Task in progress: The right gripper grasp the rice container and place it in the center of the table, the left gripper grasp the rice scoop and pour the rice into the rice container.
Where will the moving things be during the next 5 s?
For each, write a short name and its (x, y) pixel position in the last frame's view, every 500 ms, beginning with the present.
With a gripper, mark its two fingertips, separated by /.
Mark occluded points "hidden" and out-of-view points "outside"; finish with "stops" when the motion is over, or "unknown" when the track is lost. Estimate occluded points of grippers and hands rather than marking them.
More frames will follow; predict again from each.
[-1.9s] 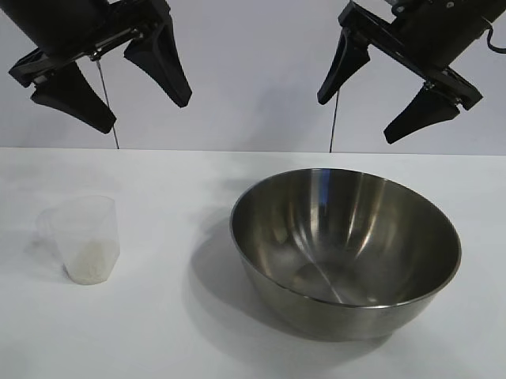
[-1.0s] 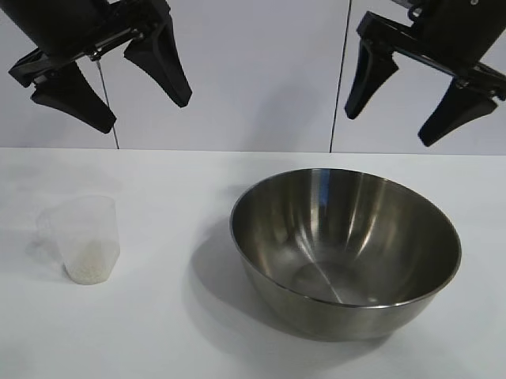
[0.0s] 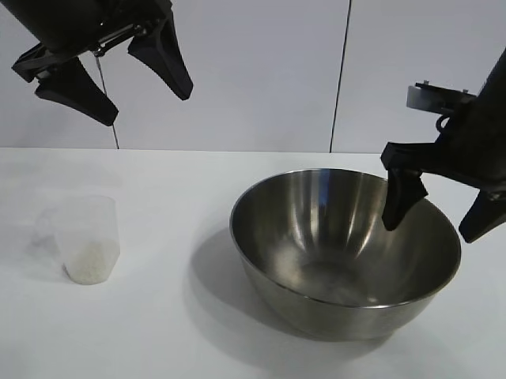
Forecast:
stainless steel bowl: (345, 252) (338, 252) (327, 251) (332, 223) (285, 208) (249, 230) (247, 244) (247, 246) stops
robot's left gripper: (130, 116)/(178, 98) (130, 117)/(178, 98) (131, 117)/(178, 98) (131, 117)/(178, 98) (131, 117)/(178, 98) (131, 117)/(178, 98) (131, 117)/(178, 98) (131, 117)/(178, 98) (131, 117)/(178, 98) (130, 120)/(177, 102) (79, 23)/(126, 16)
robot's right gripper: (407, 233)/(454, 239) (391, 263)/(421, 266) (404, 264)/(405, 264) (406, 240)/(407, 240) (359, 224)/(360, 224) (323, 246)/(323, 246) (324, 252)/(329, 253) (299, 209)/(344, 221) (350, 131)/(397, 148) (369, 124)/(417, 141) (368, 124)/(416, 140)

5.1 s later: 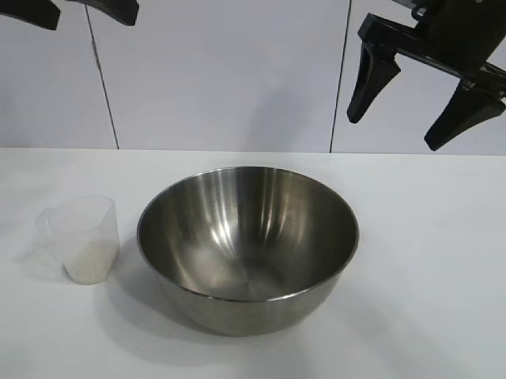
robot's left gripper: (67, 20)/(115, 15) outside/(53, 17) outside/(0, 128) outside outside/(21, 272) outside/(33, 293) outside/(27, 269) (2, 239)/(42, 252) (9, 266)/(47, 277) (21, 258)/(56, 268) (20, 242)/(55, 252)

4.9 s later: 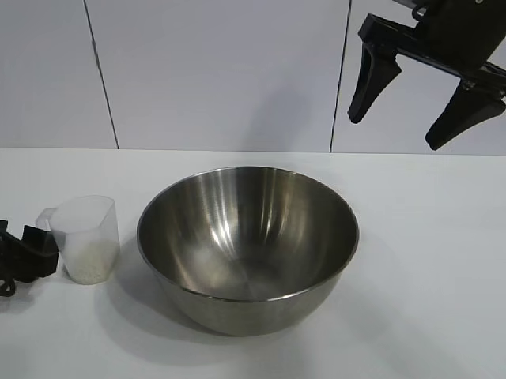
clear plastic rice scoop: (84, 238) (88, 237) (77, 235) (69, 202) (103, 152) (150, 113) (208, 137) (220, 181) (222, 176) (229, 160) (228, 155)
white rice: (91, 263) (94, 261) (84, 260) (71, 228) (99, 179) (141, 141) (197, 162) (212, 192) (224, 178) (240, 185) (243, 246)
robot's left gripper: (20, 242)/(55, 251) (25, 233)/(60, 240) (48, 235)/(56, 237) (51, 192)/(51, 192) (71, 125)/(72, 125) (148, 81)/(148, 81) (210, 95)/(210, 95) (241, 145)/(241, 145) (261, 133)/(260, 134) (277, 117)/(277, 117) (283, 114)/(283, 114)

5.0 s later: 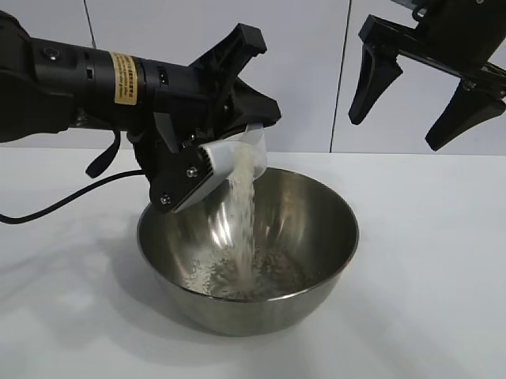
clear plastic rice scoop: (228, 155) (231, 155) (240, 133) (235, 53) (133, 12) (87, 101) (98, 174) (109, 209) (110, 219) (121, 221) (115, 223)
white rice: (243, 252) (246, 273) stops
robot's left gripper: (284, 115)/(284, 115) (286, 123)/(286, 123) (284, 85)/(284, 85) (255, 9)/(255, 10) outside (62, 96)/(62, 96) (85, 161)/(85, 162) (101, 189)/(101, 189) (100, 203)/(101, 203) (88, 207)/(105, 214) (60, 235)/(87, 245)

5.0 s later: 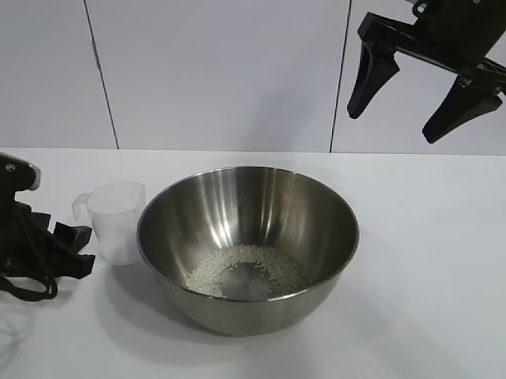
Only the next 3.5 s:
robot's left gripper: (60, 235)/(87, 245) (20, 227)/(65, 241) outside/(37, 198) outside/(23, 105) (60, 83)/(111, 53) (105, 112)/(153, 82) stops
robot's right gripper: (368, 119)/(414, 133) (368, 119)/(414, 134) (368, 119)/(414, 134) (365, 118)/(412, 134) (344, 104)/(389, 126) (311, 104)/(356, 127) (311, 103)/(356, 127) (316, 107)/(362, 129)

